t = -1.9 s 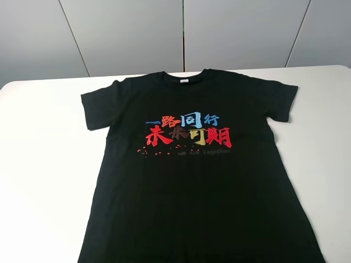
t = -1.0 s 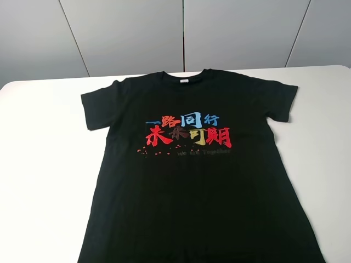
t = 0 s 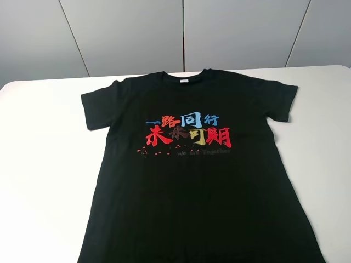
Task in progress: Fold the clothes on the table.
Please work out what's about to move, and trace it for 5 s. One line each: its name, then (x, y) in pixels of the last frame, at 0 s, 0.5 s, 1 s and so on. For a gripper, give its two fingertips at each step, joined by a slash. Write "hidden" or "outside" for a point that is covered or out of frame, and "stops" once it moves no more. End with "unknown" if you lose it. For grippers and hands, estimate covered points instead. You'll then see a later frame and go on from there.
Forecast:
left gripper: outside outside (19, 98)/(22, 89) (83, 116)/(87, 110) (103, 133)/(107, 129) (116, 143)/(120, 139) (119, 143)/(124, 138) (119, 148)/(125, 139) (120, 147)/(125, 139) (123, 140)/(126, 137) (123, 140)/(126, 137)
right gripper: outside outside (322, 97)/(326, 107) (271, 112)/(275, 117) (261, 122)/(265, 126) (254, 127)/(259, 132) (252, 127)/(257, 131) (252, 127)/(257, 131) (252, 127)/(256, 131) (250, 128)/(255, 132) (242, 132)/(248, 137)

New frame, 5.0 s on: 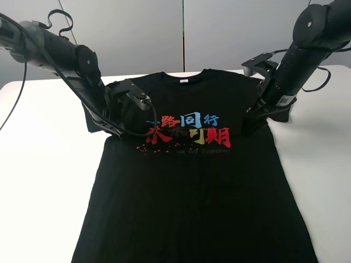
black printed T-shirt: (192, 168) (192, 168) (193, 167) (194, 166) (198, 129) (202, 71) (210, 82) (210, 123) (204, 151) (204, 146) (204, 141)
left gripper: (123, 140)/(126, 137) (123, 140)/(126, 137) (124, 139)/(126, 135) (124, 137)/(127, 134) (120, 91)/(123, 88) (115, 20)/(118, 17) (102, 41)/(107, 38) (92, 105)/(96, 101) (92, 151)/(97, 147) (102, 124)/(106, 120) (115, 111)/(119, 108)
right gripper: (241, 131)/(247, 136) (244, 143)/(256, 149) (249, 137)/(257, 142) (253, 130)/(258, 134) (266, 88)/(270, 92) (283, 26)/(288, 30) (311, 39)/(316, 44) (312, 101)/(318, 105) (303, 158)/(309, 162) (293, 143)/(299, 147) (278, 131)/(284, 136)

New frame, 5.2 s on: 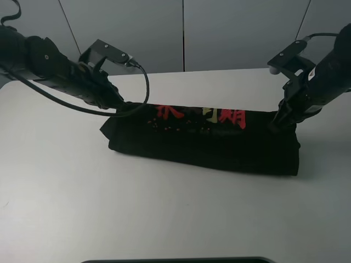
black printed T-shirt: (204, 138) (204, 140) (204, 140) (204, 141) (206, 141) (210, 139) (211, 139) (212, 139) (215, 140) (217, 139) (221, 139)
left gripper: (122, 110)/(126, 107) (113, 119)/(129, 114) (101, 127)/(122, 128) (98, 135)/(118, 137) (97, 135)/(119, 138) (97, 132)/(120, 134) (98, 128)/(120, 129) (97, 129)/(120, 130) (97, 129)/(120, 131) stops
right gripper: (270, 127)/(275, 131) (263, 124)/(288, 129) (261, 134)/(299, 138) (258, 148)/(293, 151) (259, 152)/(287, 154) (262, 150)/(283, 152) (259, 148)/(289, 150) (261, 149)/(295, 151) (267, 152)/(301, 153) (275, 149)/(285, 151) (278, 149)/(286, 151)

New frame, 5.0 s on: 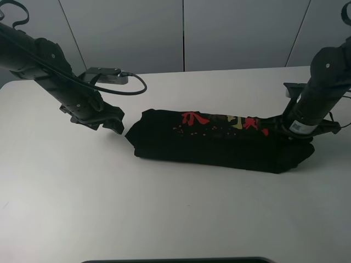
black printed T-shirt: (220, 140) (225, 133) (230, 127) (210, 134) (199, 138) (199, 138) (199, 138) (197, 138) (194, 138) stops
left gripper: (97, 130)/(121, 133) (96, 130)/(121, 134) (96, 130)/(121, 134) (96, 130)/(121, 134) (107, 131)/(131, 133) (135, 134)/(156, 131) (163, 137)/(181, 129) (161, 150)/(172, 144) (141, 130)/(146, 128) (134, 98)/(138, 97) (70, 88)/(75, 82)
right gripper: (279, 151)/(287, 153) (267, 125)/(276, 127) (256, 99)/(264, 101) (204, 113)/(231, 116) (189, 123)/(225, 125) (225, 128)/(261, 124) (262, 132)/(296, 123) (267, 131)/(301, 122) (267, 131)/(301, 122) (266, 107)/(306, 94) (302, 105)/(343, 98)

